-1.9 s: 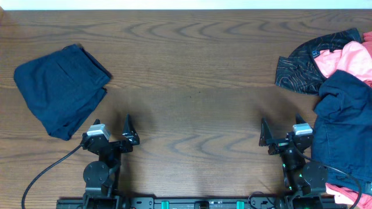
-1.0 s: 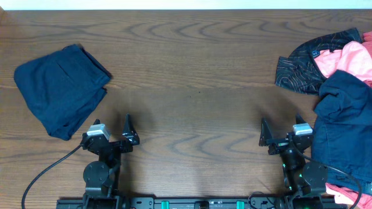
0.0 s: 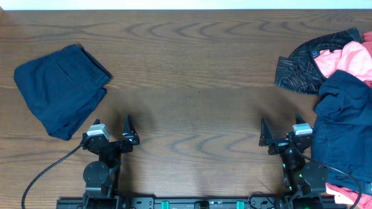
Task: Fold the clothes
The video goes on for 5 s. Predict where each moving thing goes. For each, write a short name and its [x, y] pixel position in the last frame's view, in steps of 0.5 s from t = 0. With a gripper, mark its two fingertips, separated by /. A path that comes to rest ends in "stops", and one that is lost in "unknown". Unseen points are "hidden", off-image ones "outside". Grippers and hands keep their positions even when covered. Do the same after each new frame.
navy blue shorts: [345, 131] [345, 131] [345, 131] [345, 131] [345, 131] [345, 131] [345, 131] [340, 118] [302, 94] [280, 86] [278, 87]
robot's left gripper: [100, 120]/[128, 116] [100, 120]/[128, 116] [102, 119]/[130, 116] [107, 116]/[135, 114] [107, 109]/[137, 104] [109, 110]/[138, 105] [109, 110]/[138, 105] [109, 110]/[138, 105] [109, 110]/[138, 105] [109, 110]/[138, 104] [135, 102]/[159, 94]
robot's right gripper: [263, 119]/[295, 114] [263, 119]/[294, 114] [263, 117]/[294, 113] [272, 110]/[304, 110] [270, 94]/[302, 96] [311, 94]/[339, 107] [327, 104]/[327, 104] [348, 59]/[348, 59] [281, 14]/[281, 14] [239, 35]/[268, 39] [306, 75]/[338, 89]

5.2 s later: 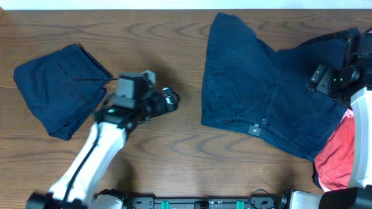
navy blue shorts: [278, 87] [278, 87] [256, 89] [204, 92] [192, 93] [183, 94] [182, 94] [182, 96] [188, 95] [201, 85] [219, 98]
robot's left gripper: [158, 104]/[180, 97] [197, 114]/[217, 111] [208, 119]/[209, 119] [108, 71]/[125, 61] [132, 147]/[156, 131] [150, 169]/[168, 147] [157, 163]/[160, 158] [150, 162]/[151, 161] [150, 160]/[150, 159] [158, 133]/[159, 133] [148, 125]/[149, 125]
robot's right gripper: [316, 84]/[348, 100] [319, 89]/[352, 106] [319, 89]/[352, 106] [314, 89]/[345, 106] [291, 94]/[320, 107] [270, 101]/[298, 112] [265, 107]/[290, 120] [255, 119]/[278, 132] [262, 132]/[262, 132] [313, 98]/[313, 98] [326, 85]/[326, 85]

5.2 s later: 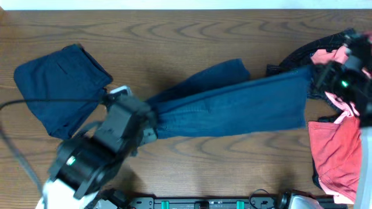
navy blue shorts: [227, 103] [195, 103] [188, 102] [188, 102] [188, 102] [188, 102] [188, 102] [187, 105] [188, 112] [193, 118] [203, 124]
robot's left gripper: [144, 119]/[145, 119] [130, 100]/[131, 100] [105, 114]/[126, 97] [110, 124]/[131, 107] [126, 122]/[140, 113] [133, 119]/[143, 114] [117, 122]/[140, 112] [134, 116]/[135, 115] [131, 92]/[132, 92] [151, 95]/[152, 95] [178, 101]/[179, 101]
robot's right gripper: [312, 66]/[312, 66] [262, 58]/[262, 58] [233, 64]/[245, 65] [224, 81]/[234, 82] [204, 93]/[214, 92] [201, 100]/[212, 98] [202, 100]/[213, 98] [204, 101]/[212, 99] [171, 117]/[173, 117] [165, 119]/[175, 115] [248, 88]/[263, 89]

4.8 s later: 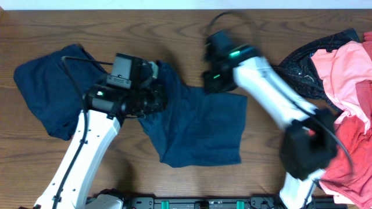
navy blue shorts: [195, 122] [212, 126] [199, 113] [191, 112] [196, 118] [198, 118] [190, 111] [123, 87] [75, 82] [78, 93] [78, 95]
robot's left gripper: [167, 101]/[168, 101] [184, 102]/[185, 102] [177, 88]/[178, 88] [194, 94]/[195, 94] [188, 93]/[208, 94] [160, 94]/[185, 92] [181, 105]/[181, 105] [96, 51]/[97, 50] [22, 88]/[38, 65] [74, 75]/[94, 58] [136, 115]/[163, 112]
robot's right gripper: [210, 87]/[223, 85] [260, 112]/[274, 114] [232, 117]/[243, 117] [210, 112]/[220, 112] [260, 96]/[277, 100] [252, 93]/[270, 96] [252, 95]/[269, 98] [252, 96]/[269, 99] [252, 96]/[269, 99] [252, 95]/[269, 98] [253, 93]/[281, 99]

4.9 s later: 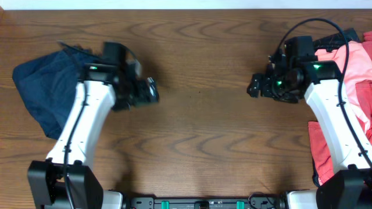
robot's left gripper: [134, 106]/[160, 102] [139, 125]/[168, 127] [124, 132]/[155, 136] [120, 132]/[151, 136] [119, 132]/[151, 136] [119, 132]/[151, 136] [119, 132]/[151, 136] [119, 132]/[151, 136] [119, 132]/[151, 136] [101, 139]/[132, 134] [99, 126]/[127, 121]
robot's right gripper: [250, 91]/[276, 96] [271, 110]/[299, 120] [279, 112]/[311, 117] [277, 130]/[308, 136] [277, 131]/[308, 137] [266, 128]/[299, 123] [260, 119]/[291, 113] stops

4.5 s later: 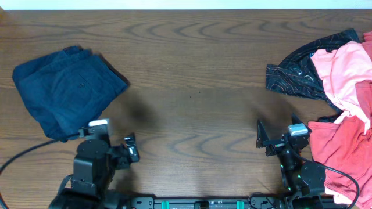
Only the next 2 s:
robot's left gripper: [101, 139]/[132, 134] [99, 126]/[127, 121] [99, 119]/[129, 117] stops

